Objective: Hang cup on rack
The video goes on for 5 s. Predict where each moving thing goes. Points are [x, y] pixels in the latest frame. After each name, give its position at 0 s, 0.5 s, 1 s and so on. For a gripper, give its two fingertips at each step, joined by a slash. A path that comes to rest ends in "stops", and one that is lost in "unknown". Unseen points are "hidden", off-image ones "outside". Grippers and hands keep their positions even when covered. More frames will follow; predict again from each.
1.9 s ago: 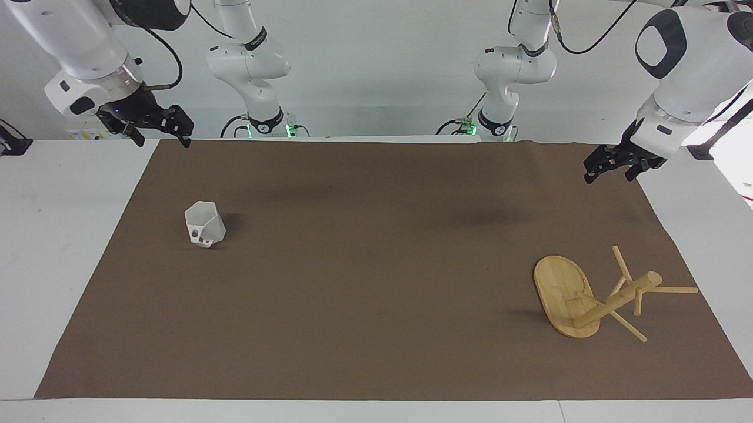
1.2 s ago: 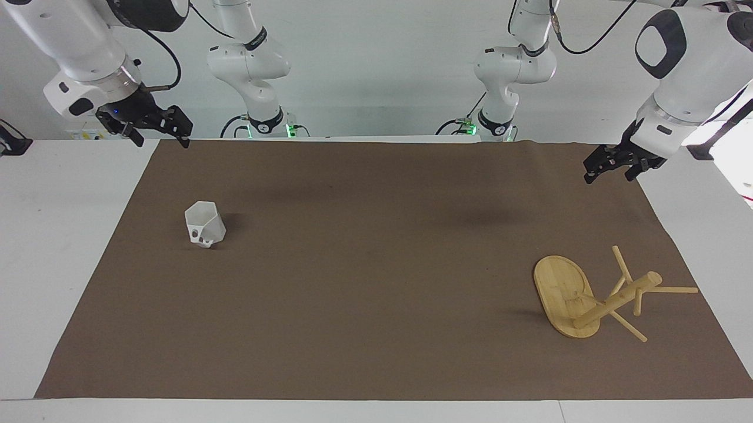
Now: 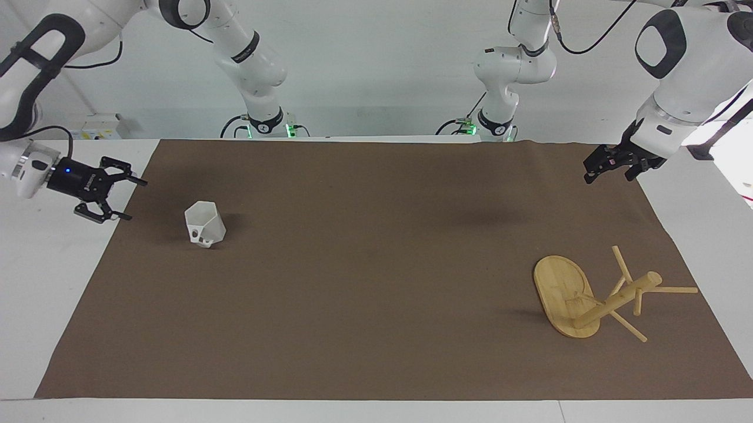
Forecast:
white faceted cup: [205, 224] [205, 224] [205, 224] [205, 224] [207, 223] [216, 224] [271, 229] [362, 230] [420, 225] [439, 217] [439, 217]
robot's left gripper: [591, 179]/[629, 175] [591, 179]/[629, 175] [591, 179]/[629, 175] [591, 179]/[629, 175] [591, 179]/[629, 175] [591, 179]/[629, 175] [591, 179]/[629, 175] [586, 178]/[625, 175] [522, 182]/[558, 172] [460, 198]/[490, 182] [447, 207]/[475, 192]
robot's right gripper: [132, 217]/[146, 186] [176, 240]/[185, 213] [196, 239]/[202, 213] [201, 237]/[207, 212] [207, 237]/[213, 211] [220, 235]/[222, 214] [269, 245]/[270, 222] [379, 247]/[378, 221] [428, 241]/[428, 215] [444, 233]/[444, 208] [443, 233]/[443, 209]

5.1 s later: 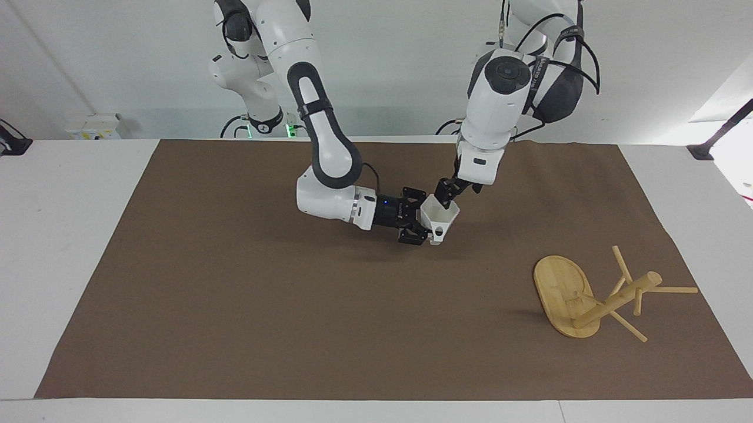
white faceted cup: [439, 217] [439, 219] [442, 222] [476, 249] [508, 268] [532, 272] [549, 280] [559, 289] [565, 296] [572, 302] [578, 305]
robot's left gripper: [446, 208]/[474, 193] [451, 210]/[456, 207] [453, 211]/[454, 210] [489, 238]/[489, 237] [513, 253]/[514, 253] [537, 258]/[537, 257] [552, 265]/[552, 264] [563, 271]/[564, 271] [566, 273]/[566, 272] [567, 275]/[569, 266] [564, 264]/[570, 245]
robot's right gripper: [443, 233]/[443, 209] [444, 233]/[443, 209] [440, 238]/[440, 209] [374, 254]/[374, 222] [238, 239]/[240, 207] [167, 186]/[176, 151] [160, 142]/[188, 111] [164, 137]/[207, 123] [159, 139]/[203, 130] [158, 135]/[203, 129] [154, 133]/[198, 128]

